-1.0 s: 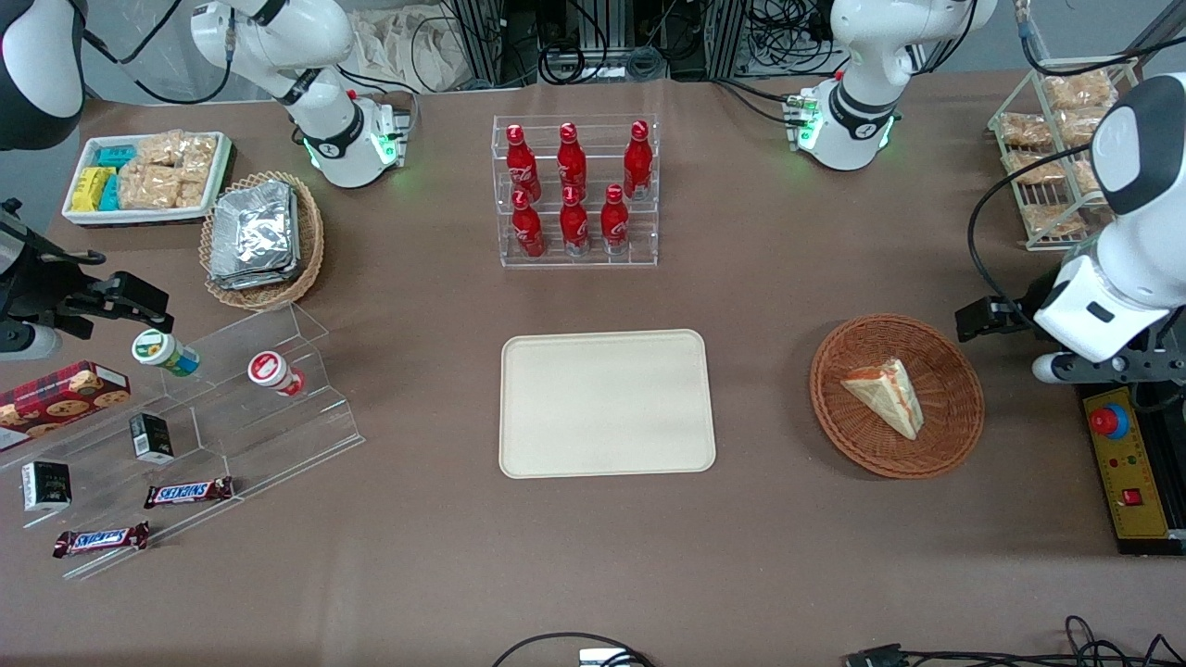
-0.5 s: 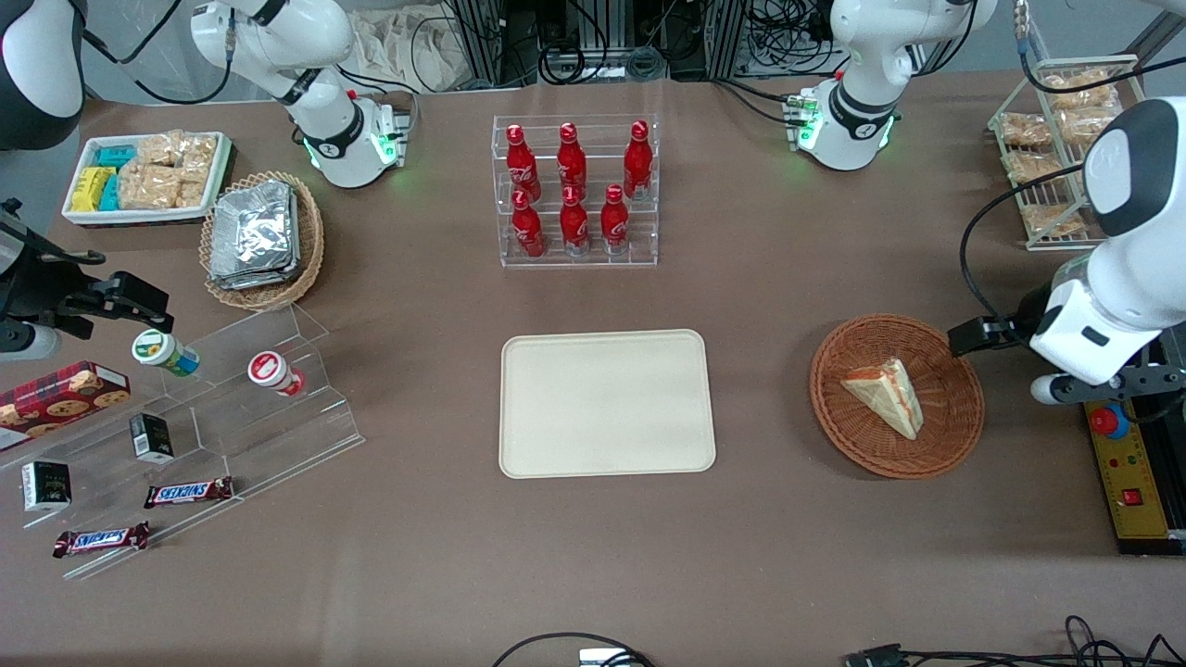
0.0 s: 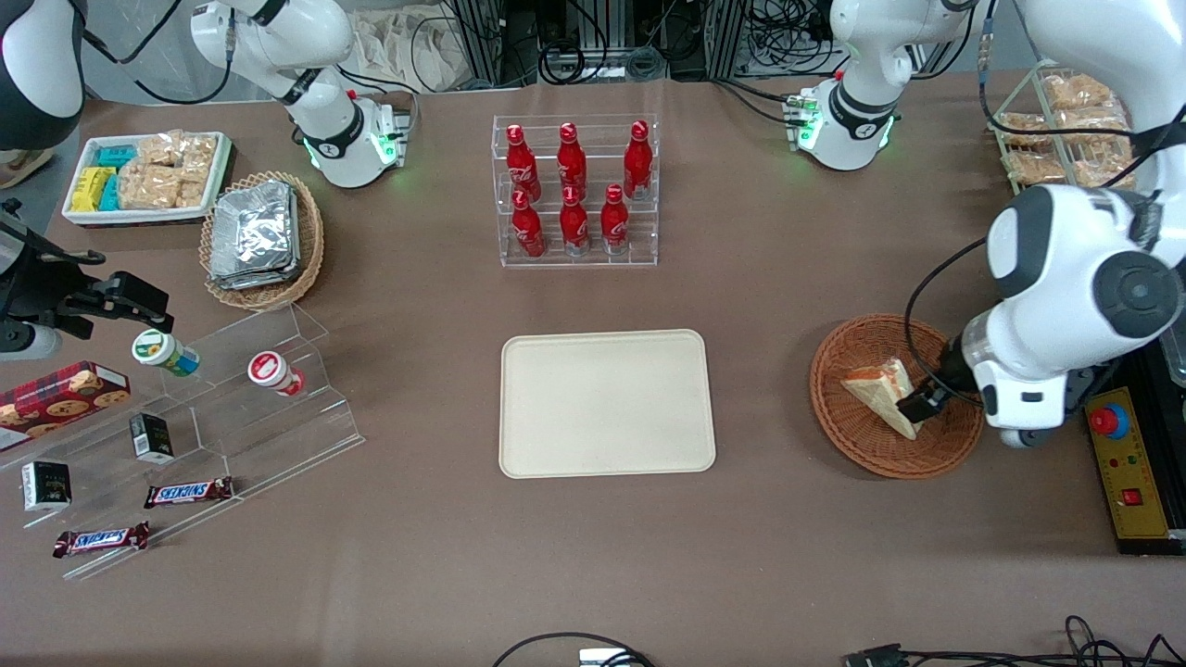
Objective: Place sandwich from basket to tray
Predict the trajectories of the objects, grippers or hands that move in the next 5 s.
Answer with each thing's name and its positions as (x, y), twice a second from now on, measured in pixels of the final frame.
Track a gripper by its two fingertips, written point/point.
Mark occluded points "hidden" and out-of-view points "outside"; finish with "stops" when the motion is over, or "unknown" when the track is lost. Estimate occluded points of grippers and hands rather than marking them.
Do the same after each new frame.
wrapped triangular sandwich: (888, 395) (888, 395) (888, 397) (888, 401) (899, 403) (896, 402) (795, 398) (689, 390) (676, 396) stops
gripper: (907, 406)/(944, 363) (874, 399)/(908, 359) (870, 400)/(905, 365) (875, 409)/(901, 382) (895, 410)/(907, 398) (926, 405)/(937, 399) (776, 387)/(786, 386) (683, 395)/(692, 395) (670, 386)/(708, 385) (765, 361)/(823, 351) (848, 296)/(908, 285)

